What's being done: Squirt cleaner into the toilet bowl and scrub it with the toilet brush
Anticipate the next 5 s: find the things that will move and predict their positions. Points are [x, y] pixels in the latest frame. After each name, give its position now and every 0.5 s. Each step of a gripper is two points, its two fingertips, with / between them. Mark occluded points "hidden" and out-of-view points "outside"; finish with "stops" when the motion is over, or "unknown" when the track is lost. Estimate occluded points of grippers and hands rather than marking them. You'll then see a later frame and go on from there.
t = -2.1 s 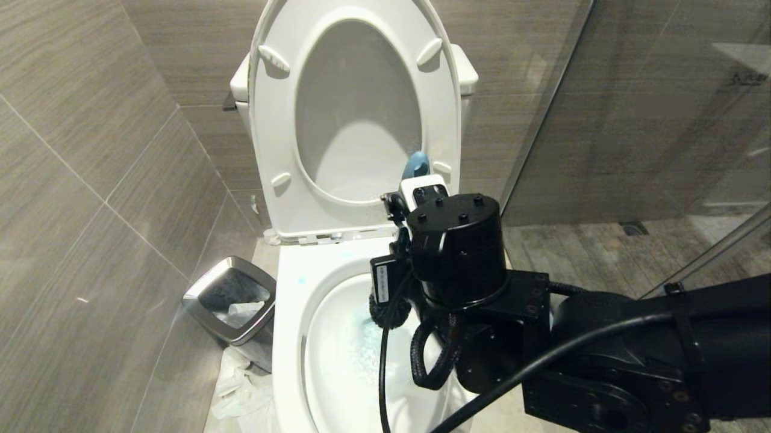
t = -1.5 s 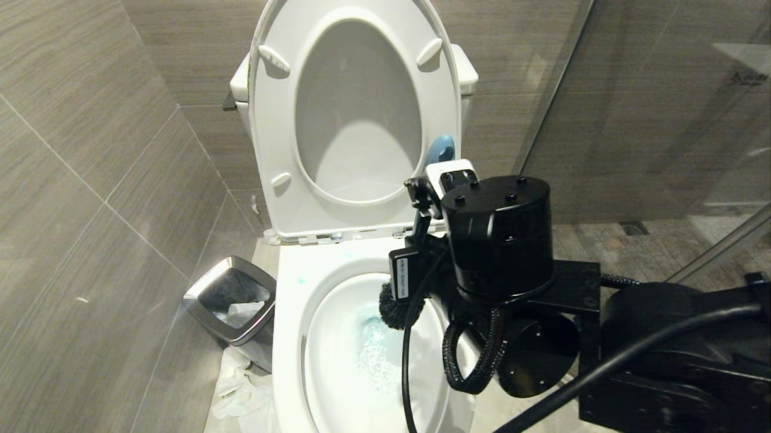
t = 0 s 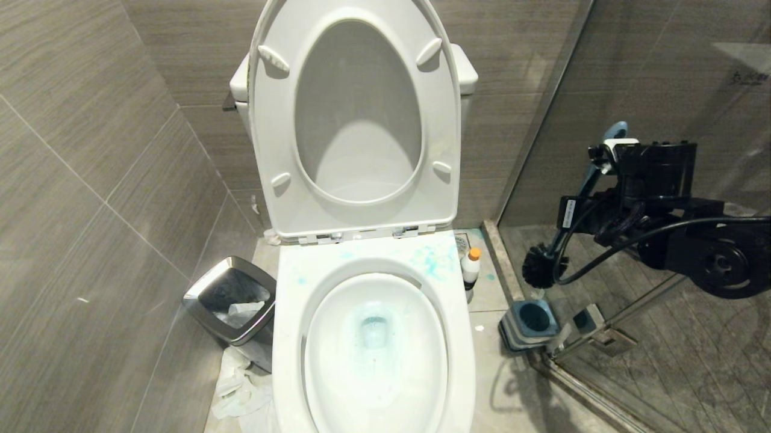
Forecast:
blue toilet brush with black bristles: [572, 209] [565, 238] [557, 267] [555, 281] [555, 285] [521, 279] [488, 273] stops
robot's right gripper: [573, 202]/[581, 203] [560, 228]/[567, 228] [560, 261]/[566, 261] [556, 278]/[562, 278] [559, 286]/[565, 287] [557, 287]/[559, 287] [544, 291]/[573, 291] [534, 279]/[575, 273] [521, 217]/[577, 201] [557, 193]/[631, 169] [660, 127]/[770, 105]

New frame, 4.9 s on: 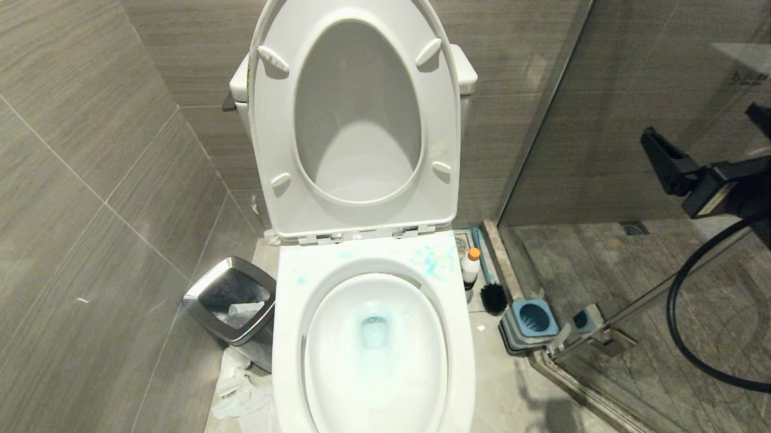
robot's right gripper: [643, 135]/[748, 114] [750, 80]/outside outside outside outside outside outside stops

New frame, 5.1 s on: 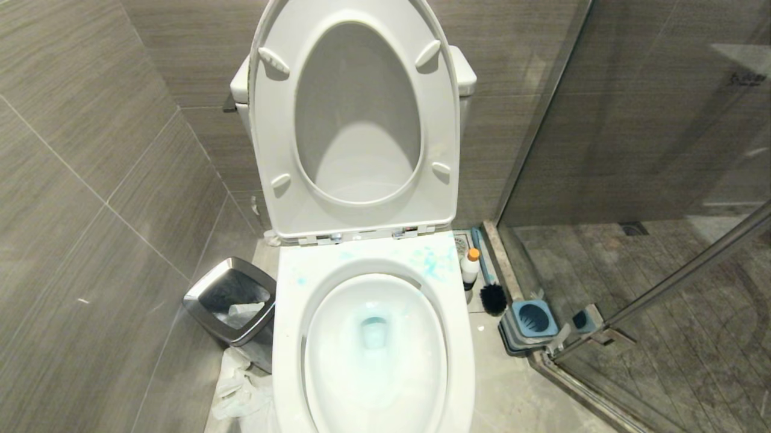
chrome flush lever: [229, 103] [229, 103] [229, 103] [229, 103] [229, 103] [229, 103] [229, 103] [230, 105] [233, 111] [236, 117] [240, 123]
robot's left gripper: outside outside outside [205, 28]/[206, 28] [213, 47]/[214, 46] [229, 64]/[230, 64] [225, 80]/[225, 80] [235, 92]/[236, 92] [252, 108]/[253, 108] [264, 131]/[265, 131] [267, 141]/[268, 141]

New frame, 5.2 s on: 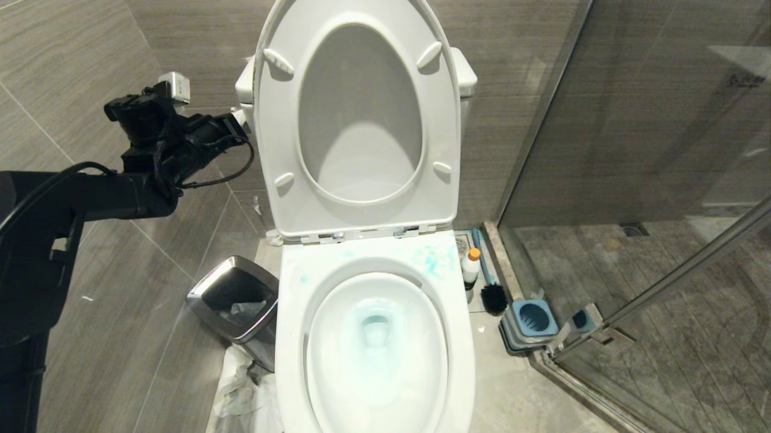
white toilet lid: [357, 111] [357, 111] [357, 111] [357, 111] [357, 111] [357, 111] [357, 111] [357, 111] [357, 111] [359, 133] [362, 159]
white toilet seat: [357, 114] [357, 114] [357, 114] [357, 114] [357, 114] [357, 114] [357, 114] [357, 114] [357, 114] [360, 142] [363, 175]
chrome flush lever: [242, 125] [241, 123] [237, 117] [234, 111] [230, 106] stops
robot's left gripper: [267, 142]/[267, 142] [263, 135]/[264, 135] [258, 121]/[259, 120] [244, 87]/[245, 87] outside outside outside [237, 30]/[238, 30] [254, 51]/[255, 51] [281, 80]/[281, 81] [286, 153]/[287, 153]

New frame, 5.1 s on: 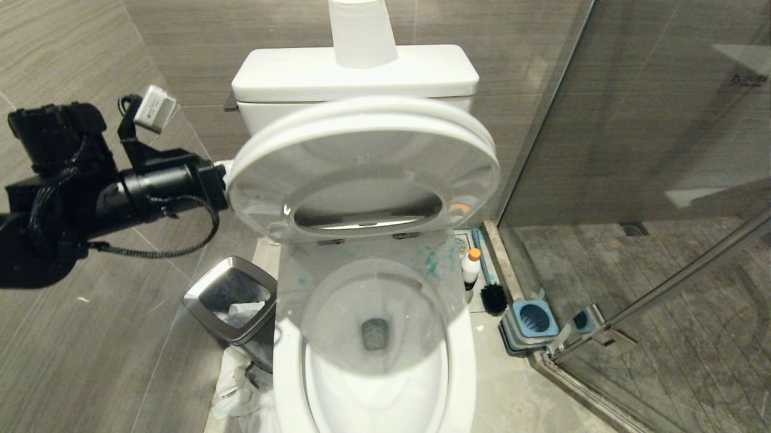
blue toilet brush with black bristles: [488, 275] [488, 275] hidden hidden hidden [484, 298] stops
white toilet lid: [363, 162] [366, 228] [369, 269] [369, 275] [370, 279] [372, 280] [374, 285] [375, 299] [377, 328] [378, 347] [377, 349]
white toilet seat: [364, 179] [367, 251] [370, 300] [371, 306] [372, 308] [374, 306] [374, 312] [375, 318] [377, 336] [378, 351] [377, 352]
chrome flush lever: [229, 103] [229, 103] [229, 103] [233, 109] [242, 121] [253, 137] stops
robot's left gripper: [284, 169]/[285, 170] [251, 252]/[251, 253] [221, 245]/[222, 246] [207, 247]/[208, 247] [211, 255]/[212, 255] [230, 270]/[231, 270] [264, 219]/[265, 219] [311, 265]/[312, 266] [313, 312]/[313, 312] [311, 321]/[312, 321] [313, 313]/[314, 313]

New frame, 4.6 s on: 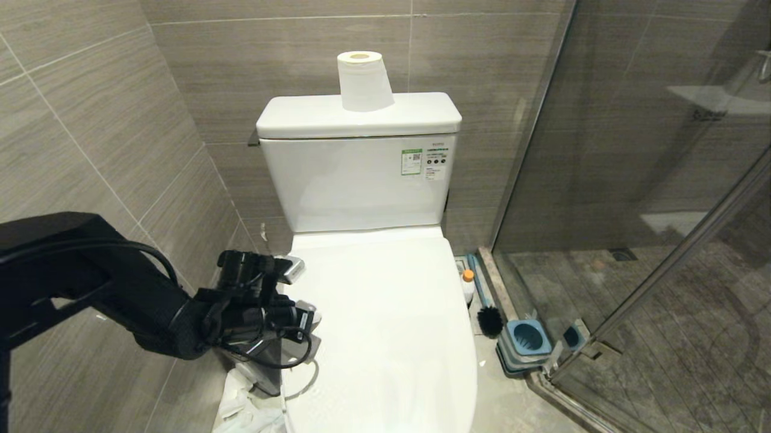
robot's left gripper: [312, 320]/[312, 320] [313, 314]/[314, 314] [294, 278]/[294, 278] [190, 252]/[191, 252] [97, 135]/[99, 135] outside outside outside outside outside outside

